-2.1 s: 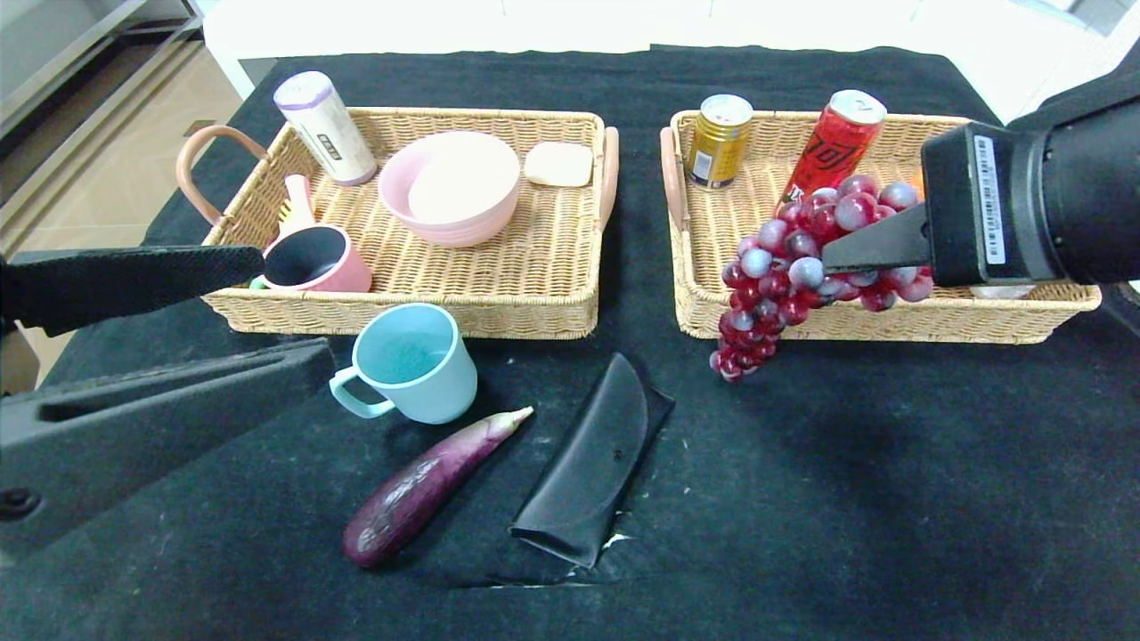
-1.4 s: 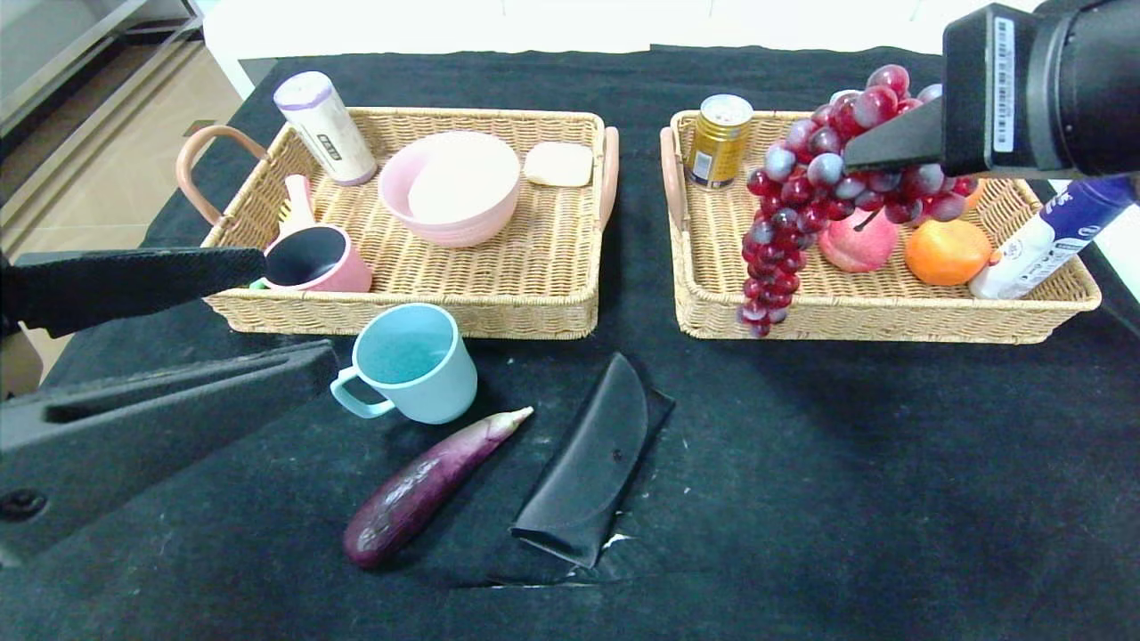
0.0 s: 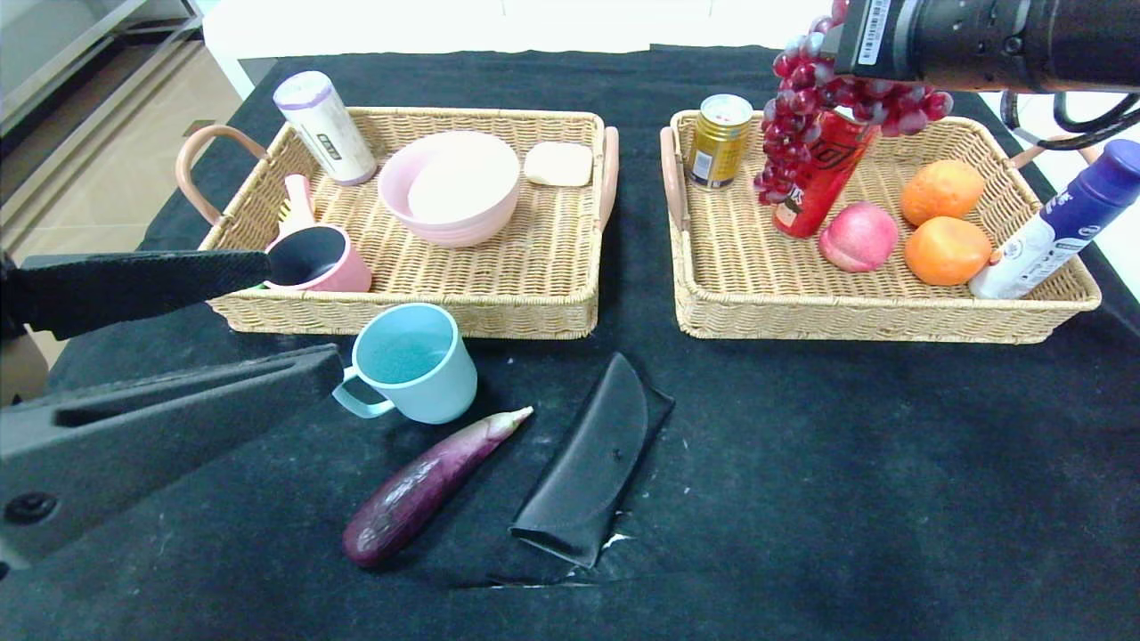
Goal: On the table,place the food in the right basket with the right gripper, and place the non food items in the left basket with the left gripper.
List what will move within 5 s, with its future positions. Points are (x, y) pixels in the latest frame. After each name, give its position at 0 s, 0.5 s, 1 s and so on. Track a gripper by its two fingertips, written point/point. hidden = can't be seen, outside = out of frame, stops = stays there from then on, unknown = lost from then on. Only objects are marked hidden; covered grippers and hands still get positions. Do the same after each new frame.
bunch of red grapes: (834, 98) (790, 133) (778, 156) (771, 163) (764, 168) (760, 178) (762, 197) (753, 216) (741, 237) stops
right gripper: (825, 43)/(810, 57) (785, 84)/(770, 99) (759, 114)/(743, 131) (747, 126)/(730, 145) (737, 136)/(719, 155) (731, 140)/(708, 165) (737, 128)/(697, 167) (742, 138)/(701, 178) (767, 155)/(726, 198) (813, 168)/(772, 214) (859, 182)/(818, 229)

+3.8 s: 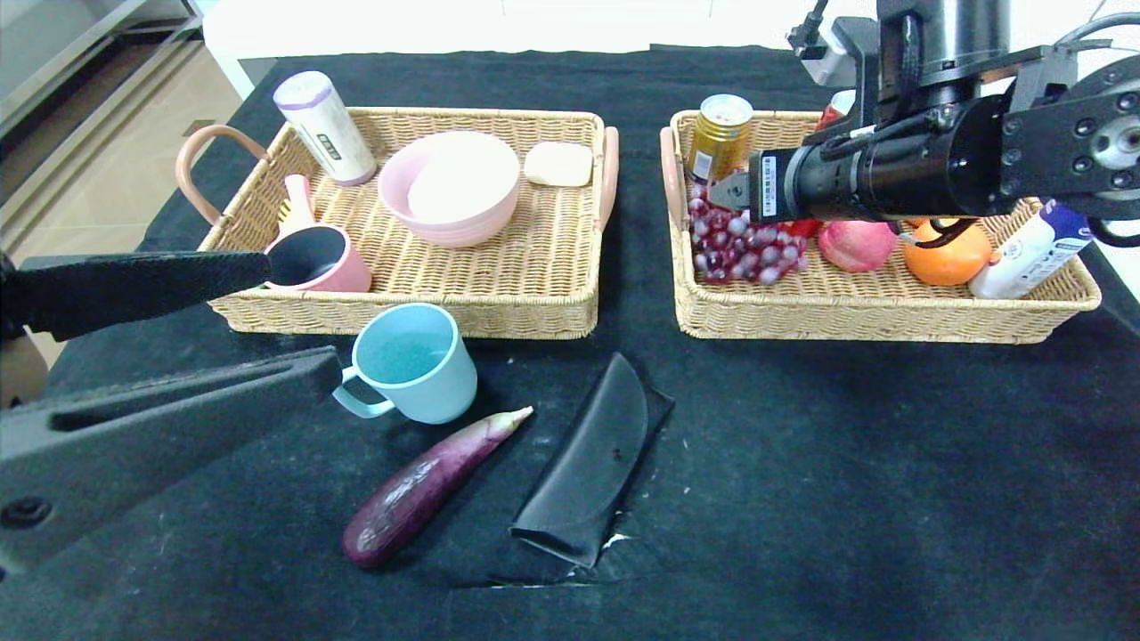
left gripper: (271, 267)/(340, 363) (275, 271)/(345, 367) (279, 274)/(350, 372) (284, 278)/(355, 376) (289, 280)/(363, 376) (295, 281)/(372, 376) (306, 297)/(383, 394) (308, 343)/(389, 441) (329, 353)/(422, 438) (405, 326)/(476, 396) (434, 330)/(509, 399)
right gripper: (748, 150)/(707, 192) (794, 163)/(753, 207) (840, 176)/(799, 223) (888, 191)/(847, 239) (949, 231)/(908, 280) (1011, 271)/(970, 320) (1016, 305)/(972, 360) (1015, 311)/(969, 365) (1017, 308)/(969, 359) stops

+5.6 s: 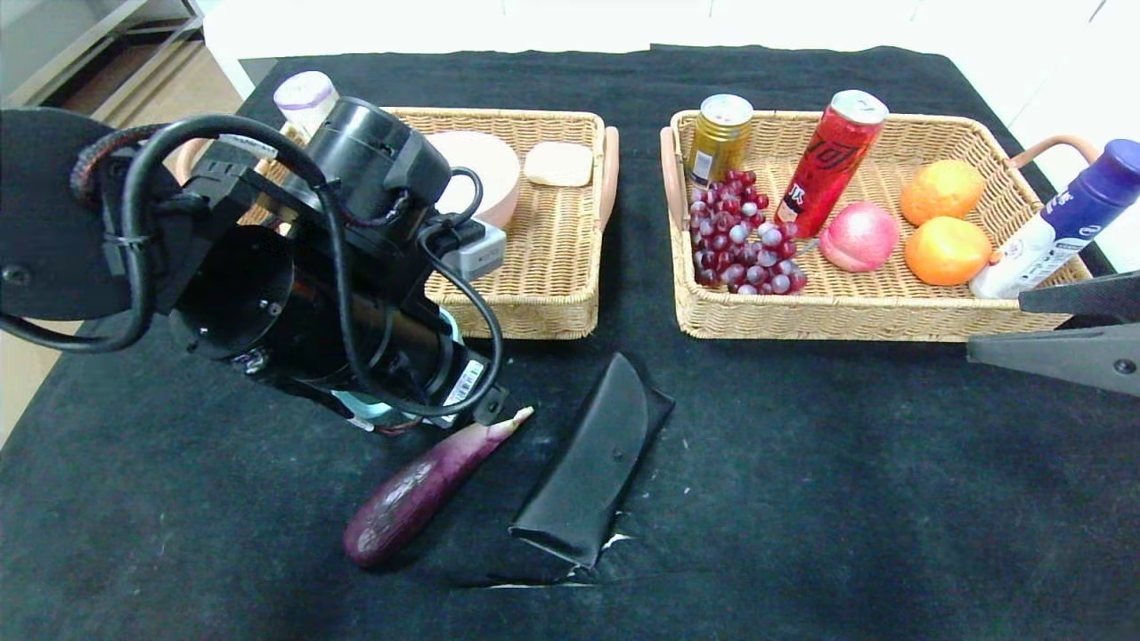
light blue mug: (411, 363) (409, 367) (407, 369) (404, 369) (395, 364) (366, 346) (337, 324) (322, 271) (326, 205) (318, 170) (312, 155)
left gripper: (433, 331)/(504, 395) (421, 336)/(481, 391) (413, 338)/(466, 388) (411, 338)/(464, 388) (404, 334)/(457, 384) (381, 319)/(435, 369) (362, 296)/(413, 347) (355, 244)/(403, 291) (362, 177)/(402, 214) (355, 131)/(386, 162) (344, 117)/(370, 144)

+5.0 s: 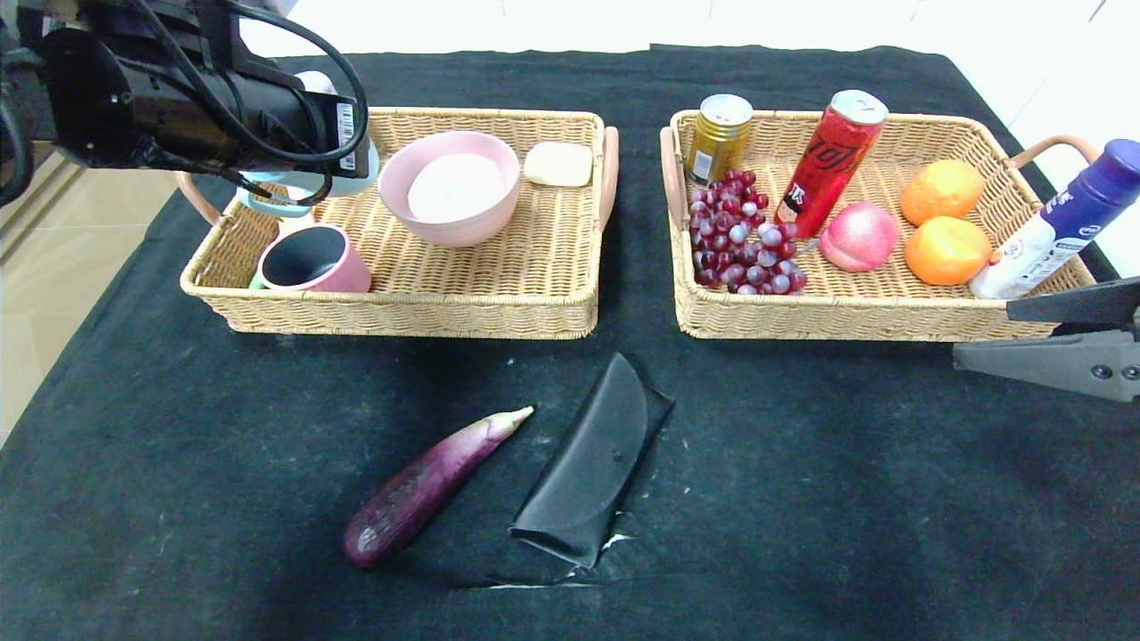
light blue mug: (312, 155) (307, 143) (315, 155) (332, 165) (333, 166) (333, 166) hidden hidden hidden (333, 166) (333, 166)
left gripper: (344, 117)/(370, 144) (339, 106)/(365, 131) (338, 110)/(365, 135) (350, 99)/(390, 132) (363, 94)/(404, 136) (411, 89)/(449, 131) (469, 138)/(510, 186) (527, 214)/(571, 274) (561, 299)/(616, 358) (573, 362)/(640, 415) (565, 401)/(641, 448)

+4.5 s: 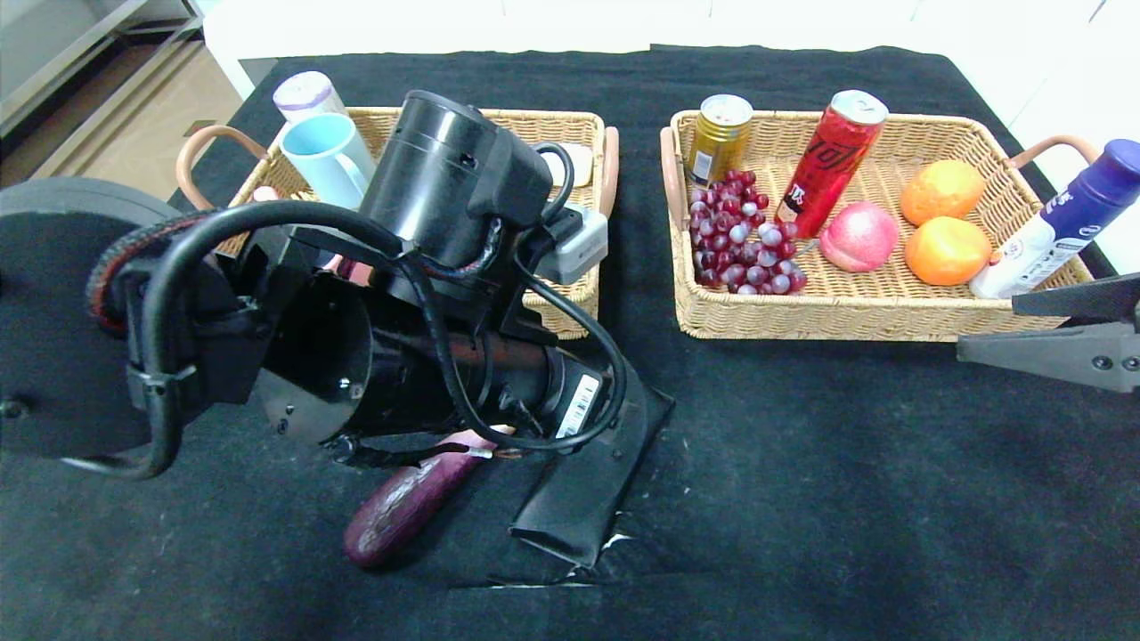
black glasses case: (593, 463) (593, 463) (593, 463) (593, 463) (593, 463) (593, 463) (593, 463) (595, 454) (600, 436) (603, 405) (577, 348)
left gripper: (574, 367)/(641, 418) (564, 403)/(641, 450) (555, 436)/(641, 478) (553, 445)/(637, 484) (559, 450)/(632, 484) (572, 456)/(620, 479) (572, 456)/(620, 479) (573, 448)/(621, 472) (579, 431)/(628, 453) (582, 401)/(633, 422) (560, 341)/(610, 361)

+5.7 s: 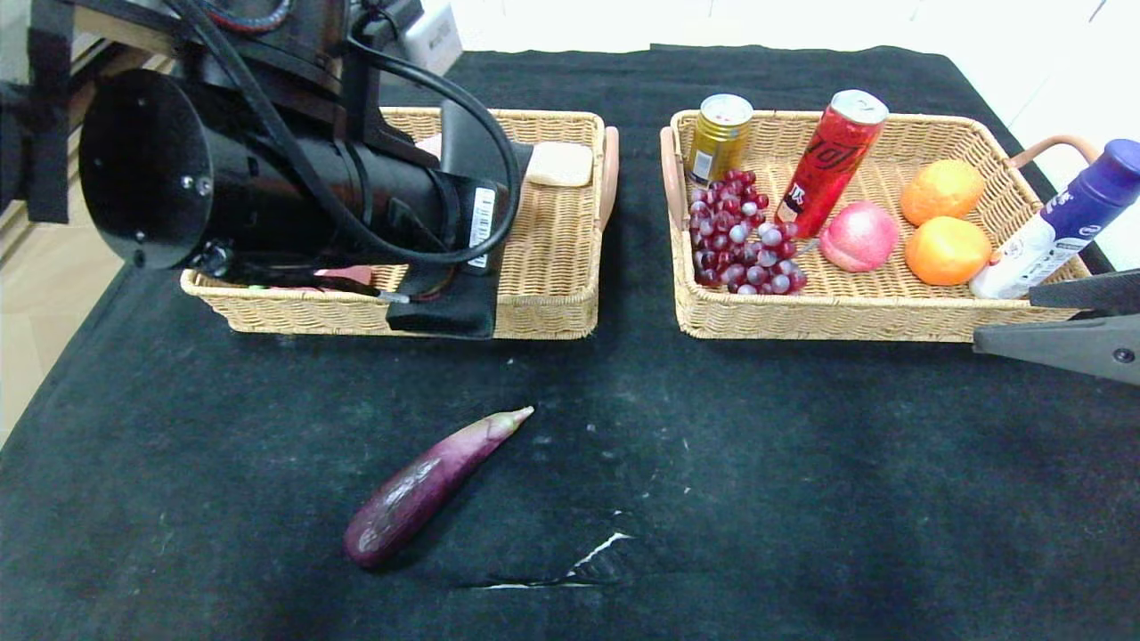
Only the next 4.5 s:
black glasses case: (460, 223) (382, 162) (340, 126) (330, 134) (334, 161) (341, 194) (344, 205) stops
left gripper: (456, 199)/(499, 219) (382, 135)/(421, 156) (346, 103)/(381, 125) (337, 111)/(371, 132) (343, 106)/(378, 134) (353, 99)/(390, 135) (359, 104)/(397, 146) (363, 120)/(403, 167) (364, 197)/(410, 249) (369, 317)/(422, 374)

